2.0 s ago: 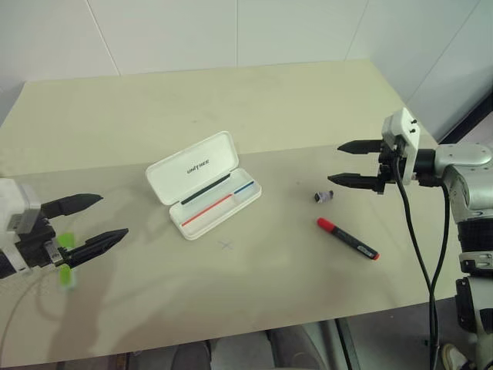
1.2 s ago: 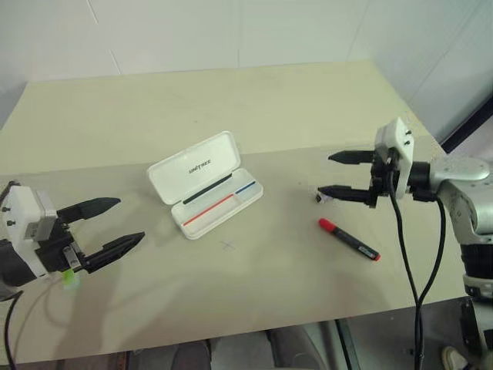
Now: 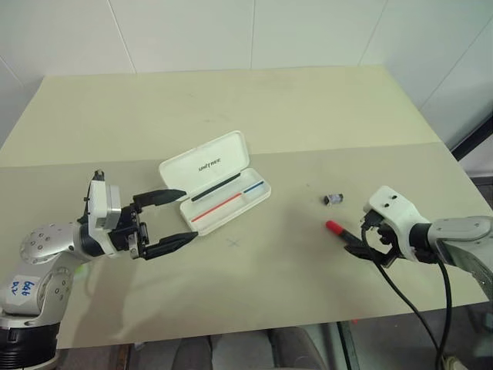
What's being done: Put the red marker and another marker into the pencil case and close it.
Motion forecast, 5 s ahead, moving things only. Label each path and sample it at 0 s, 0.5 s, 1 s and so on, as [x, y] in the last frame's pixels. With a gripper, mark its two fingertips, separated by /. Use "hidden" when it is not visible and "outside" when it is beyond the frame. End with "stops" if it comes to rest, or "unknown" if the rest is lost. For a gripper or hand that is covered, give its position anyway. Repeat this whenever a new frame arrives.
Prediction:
white pencil case: [210, 184] [210, 184] [210, 184] [210, 184] [212, 183] [213, 183] [229, 203] [240, 222] [238, 222] [235, 222] [233, 219]
left gripper: [186, 193]/[199, 233] [206, 208]/[220, 242] [212, 215]/[225, 246] [216, 217]/[230, 245] [215, 218]/[219, 225] [211, 220]/[215, 226] [219, 240]/[222, 246] [228, 260]/[229, 267] [226, 262]/[227, 271] [223, 257]/[225, 278] [219, 245]/[223, 285]
right gripper: [365, 223]/[344, 247] [347, 172]/[324, 199] [340, 174]/[320, 202] [340, 183]/[322, 214] [341, 181]/[322, 210] [338, 181]/[320, 212] [338, 197]/[326, 232] [344, 200]/[333, 236] [344, 199]/[332, 233] [344, 195]/[332, 229] [344, 193]/[332, 226]

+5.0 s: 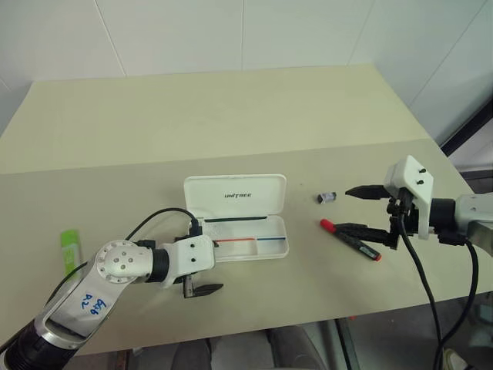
black marker with red cap: [352, 240] [352, 240] [352, 240] [352, 240] [352, 240] [352, 240] [352, 240] [349, 240] [349, 221] [328, 204] [293, 212]
left gripper: [219, 245]/[223, 285] [230, 235]/[238, 277] [237, 212]/[246, 254] [231, 181]/[250, 224] [228, 192]/[245, 237] [226, 203]/[238, 250] [225, 213]/[230, 263] [227, 213]/[232, 265] [227, 212]/[233, 263] [208, 210]/[218, 257] [198, 214]/[209, 259]
right gripper: [344, 193]/[332, 226] [344, 189]/[331, 222] [343, 190]/[331, 222] [360, 195]/[345, 225] [364, 203]/[348, 232] [361, 212]/[343, 239] [357, 221]/[338, 246] [350, 231]/[339, 244] [349, 214]/[342, 223] [323, 197]/[319, 207] [290, 206]/[287, 216]

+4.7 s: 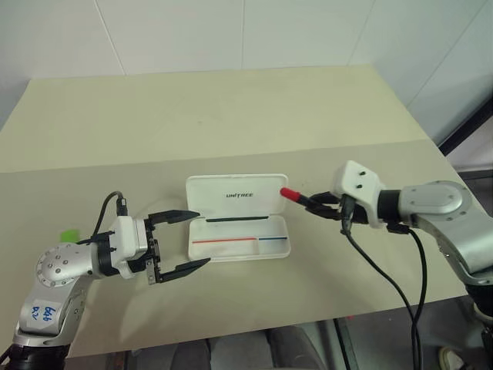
black marker with red cap: [313, 204] [280, 218] [248, 231] [240, 226] [238, 231] stops
left gripper: [200, 214]/[211, 259] [196, 214]/[208, 258] [193, 214]/[204, 257] [194, 214]/[207, 257] [195, 210]/[208, 254] [198, 207]/[211, 251] [199, 200]/[214, 245] [200, 193]/[217, 238] [185, 190]/[212, 230] [143, 208]/[183, 231] [66, 241]/[118, 242]
right gripper: [309, 197]/[305, 208] [278, 211]/[275, 222] [246, 225]/[246, 235] [238, 221]/[238, 231] [237, 208]/[240, 240] [251, 206]/[254, 247] [270, 197]/[270, 239] [289, 186]/[286, 228] [274, 195]/[278, 241] [255, 195]/[264, 242] [245, 194]/[255, 239]

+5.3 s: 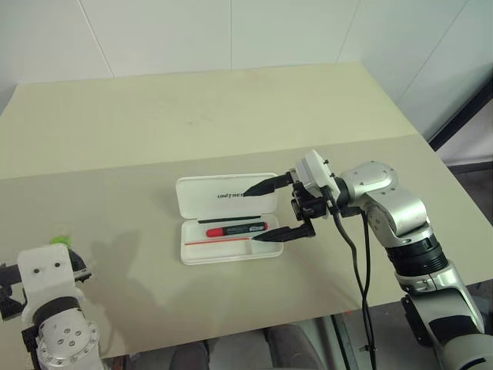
flat green marker: [70, 259] [70, 259] [70, 259] [70, 259] [71, 259] [73, 260] [116, 204] [142, 166] [183, 181] [204, 225] [206, 247]
left gripper: [11, 264]/[70, 249] [9, 276]/[67, 259] [8, 279]/[64, 256] [17, 280]/[68, 253] [47, 281]/[86, 251] [64, 269]/[82, 255] [107, 207]/[125, 206] [132, 169]/[150, 176] [173, 180]/[186, 193] [195, 220]/[202, 236] [199, 240]/[202, 257]
right gripper: [243, 195]/[252, 238] [240, 196]/[251, 241] [237, 195]/[249, 242] [238, 193]/[249, 239] [239, 192]/[248, 238] [240, 189]/[247, 234] [243, 188]/[246, 231] [256, 182]/[256, 225] [267, 185]/[264, 225] [273, 187]/[269, 228] [276, 190]/[271, 231]

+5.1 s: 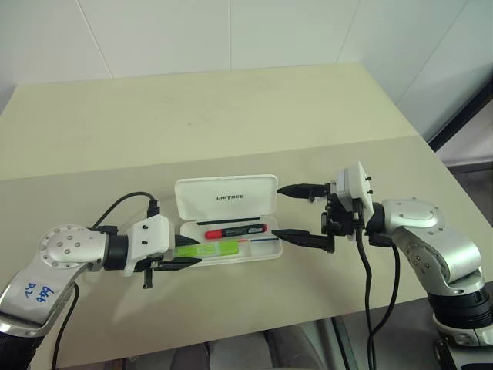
flat green marker: [206, 250] [217, 242] [216, 244] [218, 251] stops
small black eraser in purple sleeve: [324, 197] [324, 197] [324, 197] [324, 197] [324, 197] [324, 197] [324, 197] [321, 196] [316, 195] [313, 194] [313, 192]
left gripper: [200, 243]/[202, 260] [210, 234]/[213, 251] [210, 233]/[213, 254] [217, 225]/[223, 265] [219, 212]/[232, 252] [225, 204]/[243, 246] [243, 197]/[263, 238] [254, 191]/[278, 226] [258, 189]/[285, 221] [259, 187]/[288, 216] [257, 187]/[285, 216]
right gripper: [277, 190]/[271, 231] [278, 191]/[272, 231] [279, 189]/[272, 230] [280, 188]/[273, 228] [293, 181]/[284, 220] [312, 171]/[305, 206] [319, 165]/[318, 198] [314, 170]/[316, 202] [307, 177]/[311, 208] [305, 183]/[309, 207] [310, 187]/[311, 196]

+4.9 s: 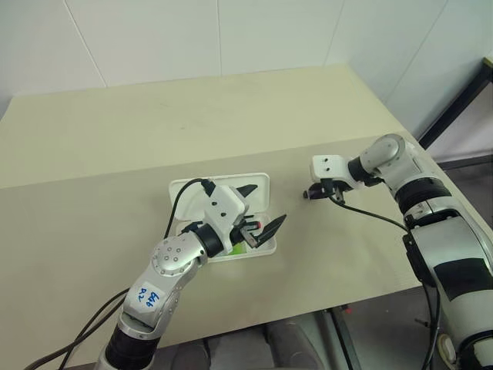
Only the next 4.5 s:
small black eraser in purple sleeve: [313, 194] [314, 183] [291, 210] [268, 228] [262, 244] [261, 247] stops
left gripper: [258, 186]/[287, 214] [251, 191]/[278, 221] [229, 207]/[247, 247] [233, 219]/[246, 263] [233, 223]/[246, 267] [233, 221]/[248, 265] [232, 216]/[248, 259] [212, 200]/[228, 235] [165, 172]/[177, 192] [119, 145]/[125, 150]
right gripper: [310, 189]/[311, 198] [310, 180]/[310, 188] [288, 204]/[288, 217] [267, 222]/[267, 234] [258, 238]/[258, 250] [259, 233]/[260, 259] [277, 218]/[280, 258] [299, 199]/[301, 235] [298, 178]/[296, 215] [298, 157]/[291, 194]

